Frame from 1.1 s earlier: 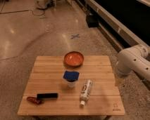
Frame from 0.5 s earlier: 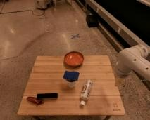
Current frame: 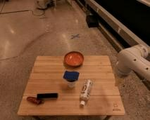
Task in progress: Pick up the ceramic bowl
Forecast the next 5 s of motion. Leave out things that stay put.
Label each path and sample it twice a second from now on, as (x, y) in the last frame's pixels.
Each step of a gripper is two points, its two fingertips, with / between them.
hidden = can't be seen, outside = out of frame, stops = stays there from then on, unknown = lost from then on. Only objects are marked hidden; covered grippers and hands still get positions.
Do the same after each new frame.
robot's right gripper: (115, 85)/(112, 71) (115, 85)/(112, 71) (115, 85)/(112, 71) (113, 84)/(109, 71) (98, 82)/(93, 70) (89, 77)/(84, 66) (84, 71)/(80, 61) (81, 66)/(76, 57) (80, 68)/(76, 60) (78, 68)/(75, 64) (77, 66)/(77, 65)

